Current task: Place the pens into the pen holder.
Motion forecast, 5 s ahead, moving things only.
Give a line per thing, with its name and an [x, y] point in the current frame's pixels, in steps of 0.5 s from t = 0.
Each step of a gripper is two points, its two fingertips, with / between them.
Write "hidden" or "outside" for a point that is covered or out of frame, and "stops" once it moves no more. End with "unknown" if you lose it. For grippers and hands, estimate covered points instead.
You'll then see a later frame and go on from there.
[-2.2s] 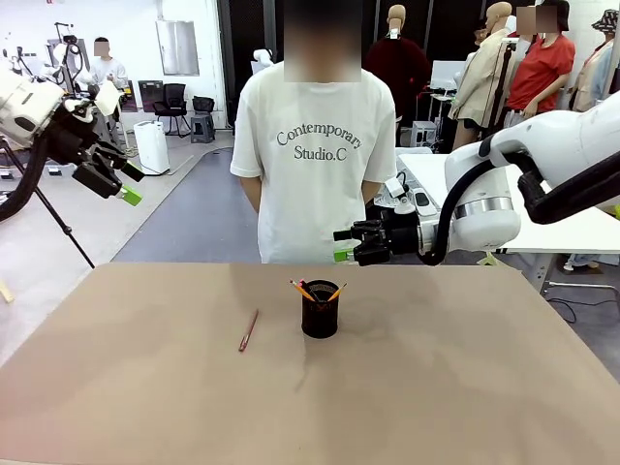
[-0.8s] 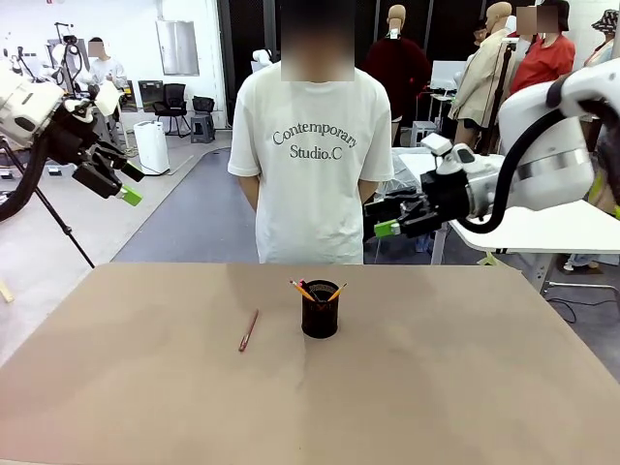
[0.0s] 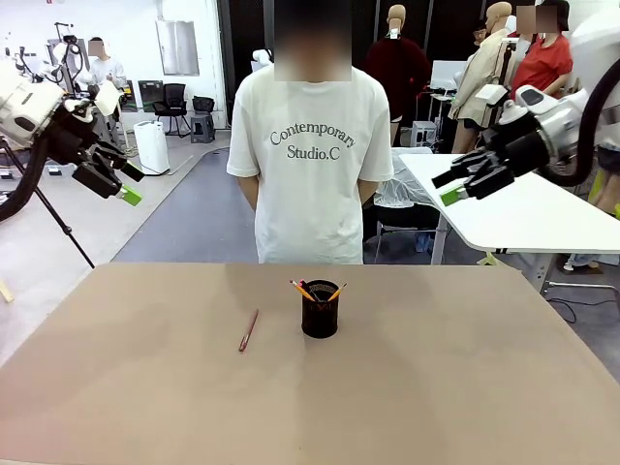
robot's left gripper: [139, 201]/[143, 178] [139, 201]/[143, 178] [139, 201]/[143, 178] [139, 201]/[143, 178] [139, 201]/[143, 178] [139, 201]/[143, 178] [152, 219]/[154, 201] [194, 244]/[184, 227] [203, 258]/[193, 241] [202, 257]/[192, 239] [225, 279]/[199, 266]
robot's right gripper: [437, 186]/[445, 201] [458, 191]/[466, 210] stops

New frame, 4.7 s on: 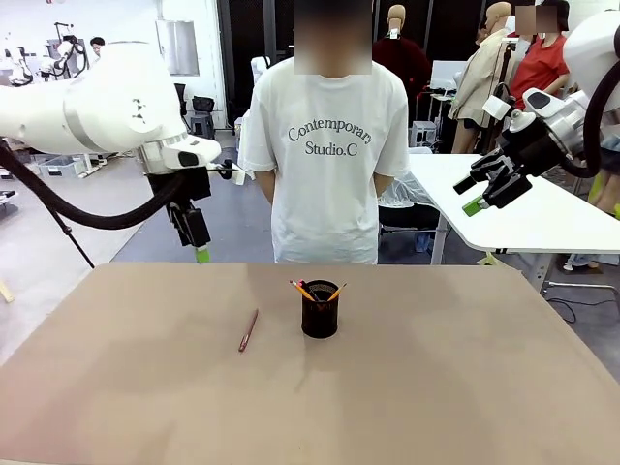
robot's left gripper: [204, 261]/[190, 245] [242, 284]/[209, 274] [264, 292]/[227, 287] [267, 305]/[229, 301] [270, 308]/[233, 303] [272, 324]/[237, 320] [270, 323]/[235, 318] [267, 324]/[232, 320] [260, 322]/[235, 319] [253, 320]/[245, 319] [249, 321]/[245, 321]

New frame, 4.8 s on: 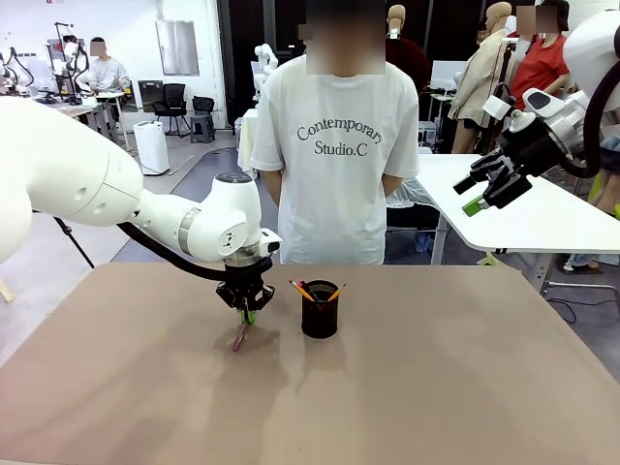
red pen: [243, 329] [246, 304] [248, 278] [250, 263] [250, 259] [259, 233] [280, 207] [303, 210] [318, 219] [326, 231] [330, 243]
robot's left gripper: [250, 320]/[247, 320] [244, 320]/[241, 320] [250, 273]/[247, 275] [255, 244]/[253, 245] [254, 246]/[251, 247] [258, 217]/[255, 218] [279, 183]/[278, 185] [301, 187]/[299, 188] [318, 207]/[316, 206] [323, 210]/[320, 209] [335, 237]/[333, 235]

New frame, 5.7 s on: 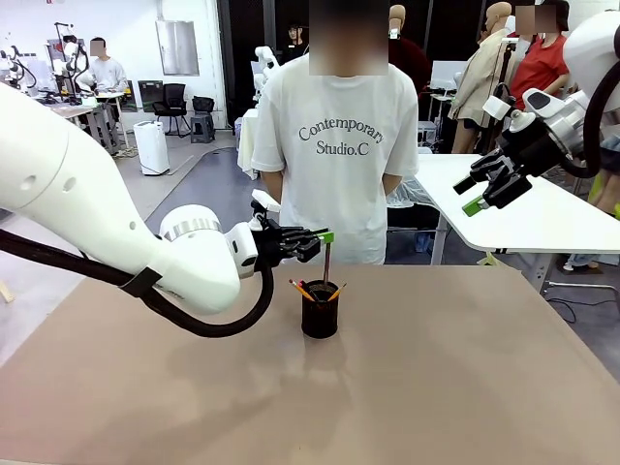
red pen: [327, 260] [315, 300] stops
robot's left gripper: [331, 237]/[327, 234] [334, 237]/[319, 226] [330, 246]/[310, 228] [302, 255]/[287, 233] [250, 278]/[246, 251] [218, 261]/[219, 232] [199, 252]/[203, 229] [201, 236]/[205, 216] stops

